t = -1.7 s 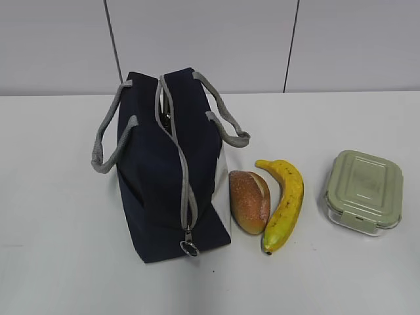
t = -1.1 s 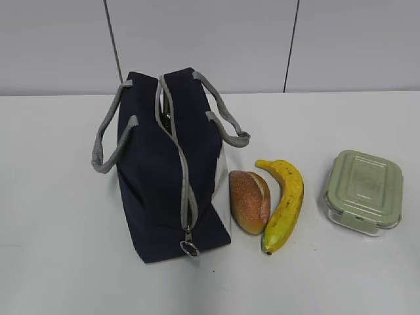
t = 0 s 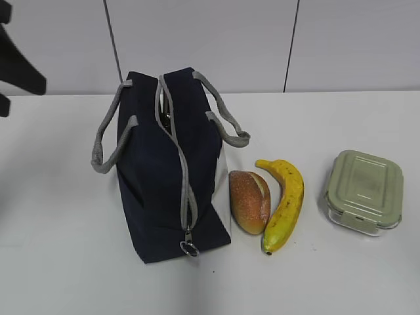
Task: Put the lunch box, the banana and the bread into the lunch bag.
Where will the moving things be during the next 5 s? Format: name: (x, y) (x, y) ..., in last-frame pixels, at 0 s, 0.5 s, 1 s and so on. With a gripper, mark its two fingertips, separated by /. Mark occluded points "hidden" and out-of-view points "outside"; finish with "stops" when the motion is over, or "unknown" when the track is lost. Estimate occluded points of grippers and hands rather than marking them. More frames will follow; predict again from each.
navy lunch bag: (171, 165) (171, 165) (171, 165) (166, 163) (163, 158) stops
robot's left gripper: (11, 105)/(41, 87) (113, 95)/(141, 80) (132, 122)/(157, 109) (132, 120)/(132, 120) (130, 113)/(130, 113) (129, 116)/(129, 116) (126, 117)/(126, 117) stops
robot's right gripper: outside outside outside outside outside (401, 184)/outside outside (400, 211)/outside (394, 183)/outside (398, 195)/outside (391, 196)/(415, 214)

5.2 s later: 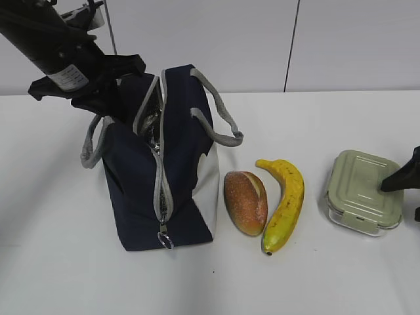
navy lunch bag: (162, 158) (162, 158) (162, 158) (163, 157) (166, 153) (171, 150) (176, 151) (179, 152) stops
green-lidded lunch box: (364, 192) (364, 192) (354, 186) (324, 143) (264, 68) (208, 48) (203, 89) (191, 115) (183, 138) (175, 149) (174, 152)
brown bread roll: (245, 203) (245, 203) (245, 203) (245, 203) (245, 203) (245, 203) (249, 203) (251, 203) stops
robot's left gripper: (124, 117)/(124, 117) (124, 117)/(124, 117) (124, 118)/(124, 118) (124, 118)/(124, 118) (132, 105)/(132, 105) (137, 102)/(137, 102) stops
robot's right gripper: (385, 193)/(414, 216) (368, 189)/(393, 212) (367, 191)/(382, 206) (353, 150)/(362, 168) (271, 62)/(279, 82) (227, 36)/(237, 59) (226, 94)/(241, 110) (202, 110)/(219, 123) (189, 132)/(207, 144) (183, 144)/(200, 156) (182, 152)/(199, 162)

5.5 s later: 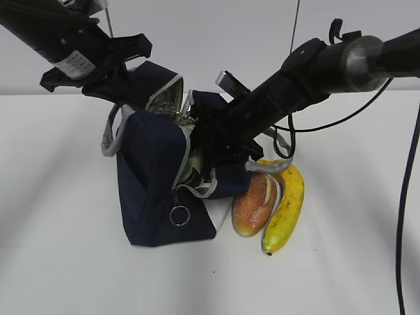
green-lidded lunch box: (173, 156) (178, 163) stops
yellow banana: (284, 205) (284, 205) (284, 205) (284, 205) (284, 205) (284, 205) (282, 207) (282, 198) (288, 114) (252, 116) (211, 125)
robot's left gripper: (138, 103)/(138, 103) (137, 106)/(137, 106) (136, 107)/(136, 107) (136, 108)/(136, 108) (136, 108)/(136, 108) (136, 108)/(136, 108) (135, 108)/(135, 108) (135, 108)/(135, 108) stops
robot's right gripper: (183, 155)/(202, 166) (187, 135)/(208, 143) (252, 113)/(279, 116) (286, 164)/(315, 164) (288, 186)/(325, 188) (282, 190)/(315, 195) (274, 195)/(305, 201) (281, 193)/(299, 196) (294, 105)/(314, 106) (203, 75)/(218, 86) (194, 114)/(210, 123)

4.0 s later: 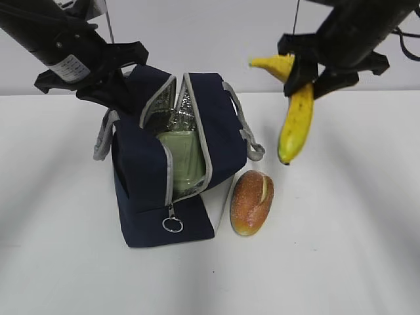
yellow banana: (289, 107) (248, 116) (208, 126) (191, 134) (180, 141) (166, 156) stops
brown bread roll: (251, 203) (251, 203) (251, 203) (251, 203) (251, 203) (251, 203) (251, 203) (251, 203) (251, 203) (259, 203) (266, 203)
robot's right gripper: (289, 96)/(308, 98) (200, 78)/(215, 89) (196, 115)/(211, 124) (205, 125)/(220, 131) (179, 131)/(195, 138) (169, 125)/(198, 137) (224, 118)/(259, 124) (254, 189)/(290, 192) (242, 203)/(281, 211) (235, 202)/(268, 209) (254, 201)/(280, 201)

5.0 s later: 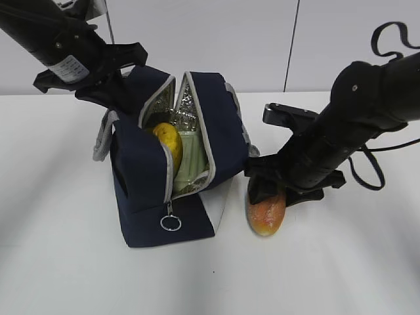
navy lunch bag: (175, 156) (175, 156) (175, 156) (175, 156) (175, 156) (175, 156) (182, 154) (202, 149) (222, 143) (228, 145) (229, 146)
yellow banana: (167, 156) (167, 157) (167, 158) (167, 159) (168, 159) (170, 159) (179, 161) (201, 166) (223, 171) hidden hidden
brown bread roll: (266, 203) (235, 172) (203, 140) (172, 108) (167, 115) (164, 124) (171, 129) (195, 129) (219, 129) (226, 137) (227, 140)
robot's left gripper: (131, 109)/(131, 109) (131, 109)/(131, 109) (131, 109)/(131, 109) (131, 109)/(131, 109) (131, 109)/(131, 109) (131, 109)/(131, 109) (131, 109)/(131, 109) (141, 111)/(141, 111) (179, 95)/(179, 95) (191, 93)/(191, 93) (184, 101)/(193, 98)
robot's right gripper: (254, 201)/(280, 201) (307, 131)/(335, 132) (209, 68)/(232, 80) (164, 101)/(185, 111) (157, 107)/(189, 120) (201, 88)/(235, 88) (215, 120)/(239, 118) (225, 117)/(225, 117) (254, 89)/(254, 89) (268, 90)/(268, 90) (253, 103)/(273, 100)

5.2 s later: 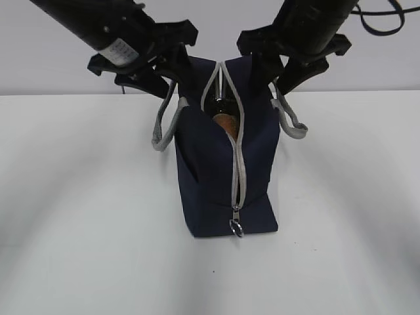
robot's left gripper: (173, 93)/(197, 86) (130, 57)/(157, 54) (84, 102)/(110, 106) (78, 116)/(102, 122) stops
robot's right gripper: (254, 93)/(278, 90) (281, 69)/(309, 66) (309, 145)/(333, 133) (303, 264)/(312, 237) (276, 269)/(285, 244) (241, 273)/(248, 247) (230, 256)/(239, 233) (232, 245)/(233, 241) (240, 240)/(240, 240) (253, 237)/(253, 237) (244, 207)/(244, 207)

